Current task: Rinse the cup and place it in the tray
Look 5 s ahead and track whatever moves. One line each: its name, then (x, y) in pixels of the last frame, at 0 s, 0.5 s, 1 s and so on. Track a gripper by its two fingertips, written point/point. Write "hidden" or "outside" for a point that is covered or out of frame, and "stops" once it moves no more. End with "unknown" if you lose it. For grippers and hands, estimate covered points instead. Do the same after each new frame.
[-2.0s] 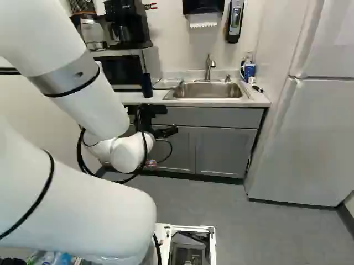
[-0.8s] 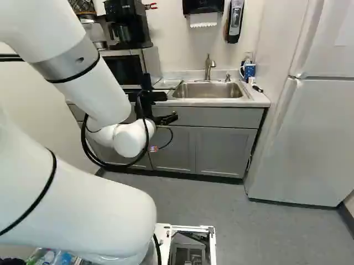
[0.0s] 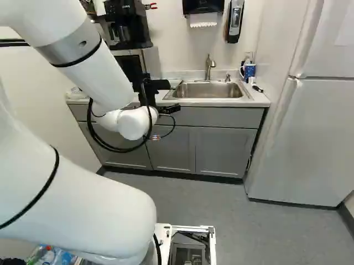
dark blue cup: (147, 86) (147, 86) hidden hidden hidden (147, 86) (147, 86) (147, 86) (145, 86) (144, 87) (138, 88)
black robot gripper: (178, 107)/(180, 108) (180, 103)/(183, 105) (182, 99)/(184, 100) (183, 93)/(185, 94) (184, 87)/(186, 88) (184, 81)/(186, 82) (184, 75)/(186, 76) (184, 69)/(186, 70) (184, 66)/(186, 67) (184, 63)/(186, 65) (184, 63)/(186, 64)

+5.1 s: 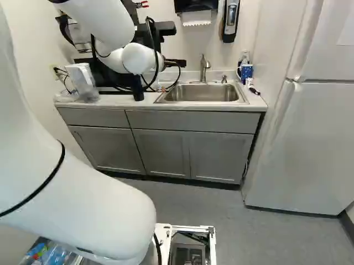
dark blue cup: (137, 88) (129, 90) (125, 91) (126, 92) (122, 93) (118, 94) (117, 95) (115, 96) (111, 97) stops
black robot gripper: (184, 63)/(186, 64) (184, 63)/(186, 64) (184, 63)/(186, 64) (184, 63)/(186, 64) (184, 63)/(186, 64) (184, 63)/(186, 64) (184, 63)/(186, 64) (184, 63)/(186, 64) (184, 63)/(186, 64) (186, 63)/(188, 64) (192, 62)/(194, 63)

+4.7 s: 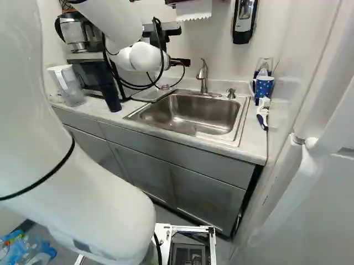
black robot gripper: (188, 62)/(190, 63) (195, 62)/(197, 63) (200, 61)/(202, 62) (203, 61)/(205, 62) (204, 59)/(207, 60) (205, 55)/(207, 56) (205, 55)/(207, 56) (199, 56)/(201, 57) (193, 61)/(195, 62) (187, 66)/(189, 68) (186, 75)/(188, 76)

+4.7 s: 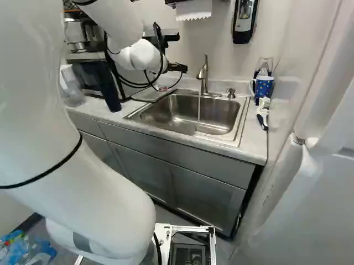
black robot gripper: (185, 68)/(187, 70) (187, 79)/(189, 80) (189, 89)/(192, 91) (196, 94)/(198, 96) (202, 95)/(204, 98) (202, 95)/(204, 98) (194, 95)/(197, 97) (185, 94)/(187, 96) (175, 94)/(177, 96) (167, 93)/(169, 96) (157, 94)/(159, 96)

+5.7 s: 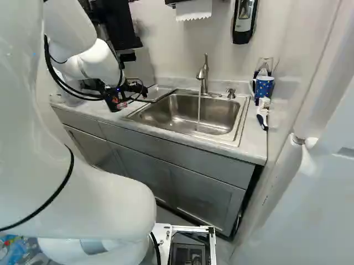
black robot gripper: (144, 94)/(146, 96) (133, 94)/(137, 96) (122, 94)/(129, 96) (107, 92)/(127, 97) (101, 90)/(126, 96) (99, 87)/(125, 91) (98, 83)/(124, 87) (97, 81)/(123, 83) (97, 82)/(123, 85) (99, 85)/(125, 87) (99, 87)/(125, 90)

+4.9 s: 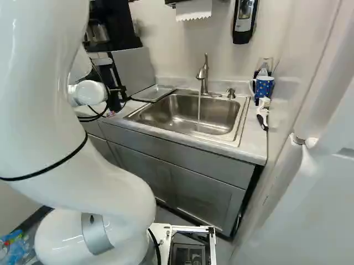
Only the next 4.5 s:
dark blue cup: (111, 97) (111, 97) (111, 97) (111, 97) (113, 95) (120, 87) (128, 81) (136, 77) (145, 76) (154, 76)
black robot gripper: (99, 87)/(125, 89) (100, 89)/(126, 92) (102, 91)/(123, 94) (103, 92)/(121, 95) (105, 91)/(122, 93) (113, 83)/(129, 85) (120, 76)/(136, 78) (129, 72)/(144, 75) (138, 72)/(153, 74) (147, 71)/(162, 74)

